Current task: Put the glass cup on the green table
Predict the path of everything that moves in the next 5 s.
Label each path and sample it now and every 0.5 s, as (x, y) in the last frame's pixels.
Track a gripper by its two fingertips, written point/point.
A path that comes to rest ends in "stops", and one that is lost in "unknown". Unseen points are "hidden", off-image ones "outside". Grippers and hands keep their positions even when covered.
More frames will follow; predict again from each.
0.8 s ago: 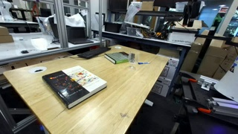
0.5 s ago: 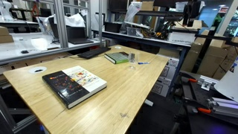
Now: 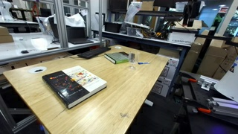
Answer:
clear stemmed glass cup: (133, 60) (133, 60) (133, 60) (133, 60) (133, 60) (133, 60) (133, 60) (133, 60) (133, 60) (133, 60) (129, 57)
gripper: (184, 24)/(189, 26) (180, 23)/(185, 26) (159, 21)/(164, 24) (143, 29)/(151, 33) (140, 33)/(148, 36) (138, 41)/(146, 44) (134, 49)/(140, 52) (132, 54)/(139, 57) (134, 57)/(139, 59) (135, 58)/(137, 59) (132, 55)/(133, 55)

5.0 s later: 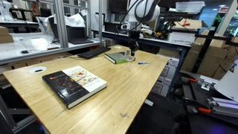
clear stemmed glass cup: (129, 57) (120, 50) (126, 42) (125, 41) (122, 46) (120, 48) (119, 48) (118, 48) (118, 50) stops
gripper: (132, 55)/(133, 55) (123, 49)/(123, 49) (130, 40)/(131, 40) (128, 38)/(129, 38) (124, 45)/(124, 45) (122, 45)/(122, 45) (121, 45)/(121, 45) (120, 45)/(121, 45) (119, 45)/(121, 45) (117, 44)/(121, 45) (117, 43)/(122, 44)

